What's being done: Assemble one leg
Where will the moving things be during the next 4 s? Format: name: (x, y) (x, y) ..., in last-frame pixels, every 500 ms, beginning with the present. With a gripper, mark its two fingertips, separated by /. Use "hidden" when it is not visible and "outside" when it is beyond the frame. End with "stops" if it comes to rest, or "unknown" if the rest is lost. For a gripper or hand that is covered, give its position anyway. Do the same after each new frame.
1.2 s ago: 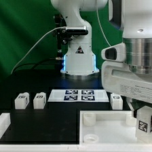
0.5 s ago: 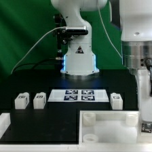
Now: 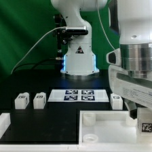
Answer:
gripper: (136, 119)/outside (131, 121)/outside (143, 119)/outside (142, 119)/outside (151, 120)/(151, 127) (150, 120)/(148, 127) (150, 116)/(149, 131) outside outside

